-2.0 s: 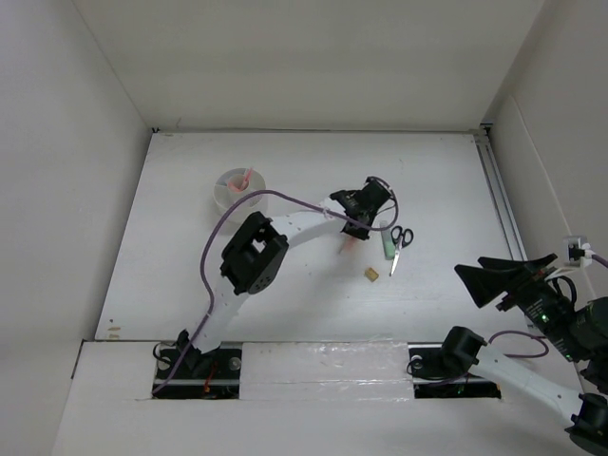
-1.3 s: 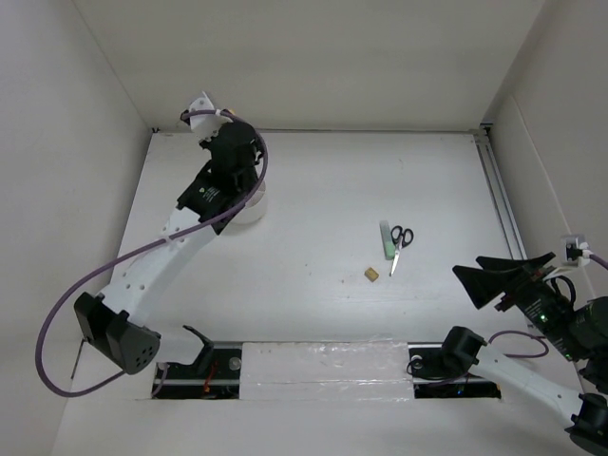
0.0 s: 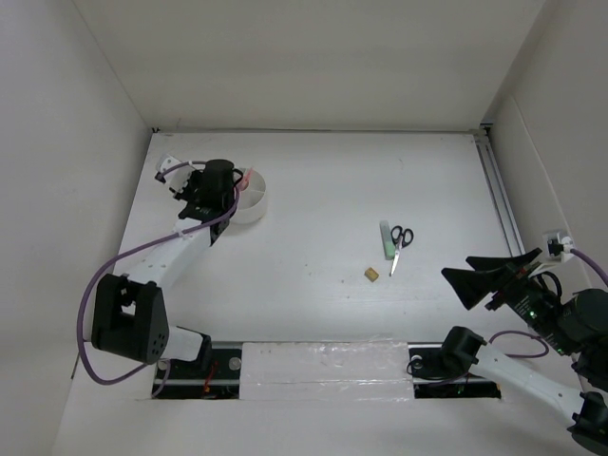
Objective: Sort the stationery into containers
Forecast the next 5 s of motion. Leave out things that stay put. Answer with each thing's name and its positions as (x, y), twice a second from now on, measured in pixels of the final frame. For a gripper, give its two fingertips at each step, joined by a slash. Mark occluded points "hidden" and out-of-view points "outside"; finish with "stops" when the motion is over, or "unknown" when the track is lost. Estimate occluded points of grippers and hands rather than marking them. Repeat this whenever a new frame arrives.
robot's left gripper: (191, 182)/(194, 178) (196, 177)/(199, 172) (199, 181)/(203, 176) (202, 185)/(205, 180) (202, 187)/(205, 183) (204, 187)/(207, 183) (208, 188)/(211, 183) (205, 191)/(209, 186) (208, 195)/(218, 183) (221, 185)/(247, 158) (349, 178)/(383, 168)

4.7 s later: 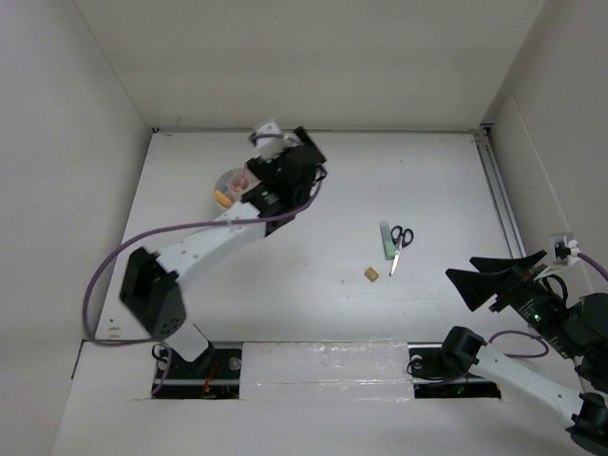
green highlighter: (387, 239) (387, 239) (387, 239) (387, 239) (386, 239) (383, 240) (377, 241) (366, 240) (330, 232) stops
robot's left gripper: (277, 164)/(310, 144) (353, 207)/(386, 201) (369, 230)/(401, 226) (369, 235)/(395, 232) (363, 234)/(387, 232) (370, 231)/(384, 230) (371, 232)/(377, 231) (362, 231)/(369, 231) (326, 223)/(332, 223) stops
robot's right gripper: (448, 267)/(471, 257) (451, 263)/(474, 256) (453, 263)/(475, 256) (462, 267)/(482, 259) (467, 272)/(485, 262) (467, 274)/(485, 263) (468, 276)/(485, 264) stops

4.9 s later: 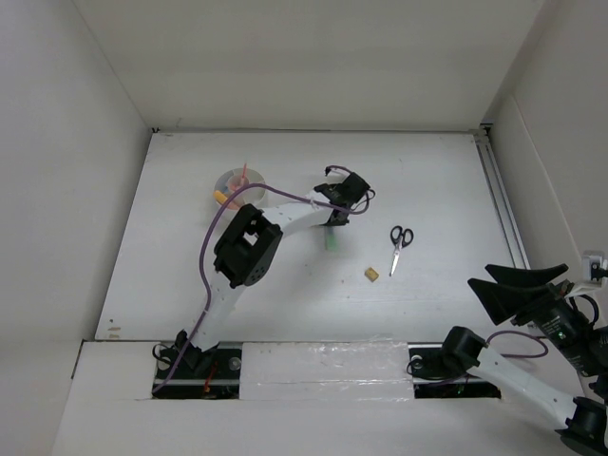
green highlighter: (330, 232) (314, 218) hidden hidden hidden (226, 200) (224, 198) hidden hidden (221, 198) (222, 196)
robot's left gripper: (326, 225)/(331, 225) (319, 227)/(324, 227) (234, 146)/(239, 142) (192, 164)/(195, 159) (194, 166)/(197, 161) (201, 184)/(204, 179) (206, 200)/(208, 195) (198, 177)/(200, 172) (200, 181)/(202, 176) (200, 194)/(203, 190) (201, 191)/(204, 186)
robot's right gripper: (471, 277)/(487, 264) (471, 277)/(487, 264) (466, 275)/(484, 263) (459, 273)/(478, 261) (443, 269)/(465, 257) stops

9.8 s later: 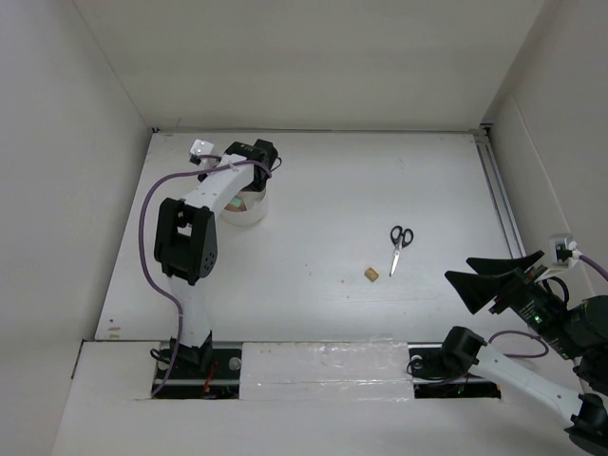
robot's left gripper: (205, 190)/(207, 186) (205, 191)/(207, 186) (206, 190)/(208, 186) (206, 191)/(208, 186) (205, 191)/(209, 184) (198, 189)/(211, 163) (200, 173)/(225, 139) (235, 179)/(271, 165) (210, 229)/(247, 219) stops
robot's right gripper: (447, 270)/(468, 258) (447, 270)/(468, 258) (449, 271)/(469, 259) (449, 271)/(469, 259) (449, 271)/(469, 259) (449, 271)/(469, 258) (426, 254)/(454, 249) (367, 251)/(399, 248) (359, 254)/(388, 257) (353, 271)/(380, 272) (356, 272)/(373, 271)

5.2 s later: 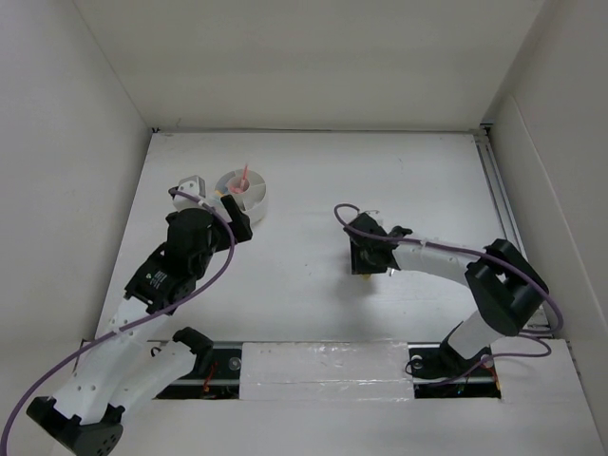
robot's right gripper: (355, 271)/(368, 271) (349, 275)/(371, 274) (357, 280)/(369, 278) (351, 284)/(365, 282) (350, 283)/(364, 281) (349, 275)/(360, 274) (348, 276)/(361, 275) (350, 281)/(362, 280) (351, 281)/(361, 280) (350, 279)/(361, 278) (347, 277)/(360, 276)

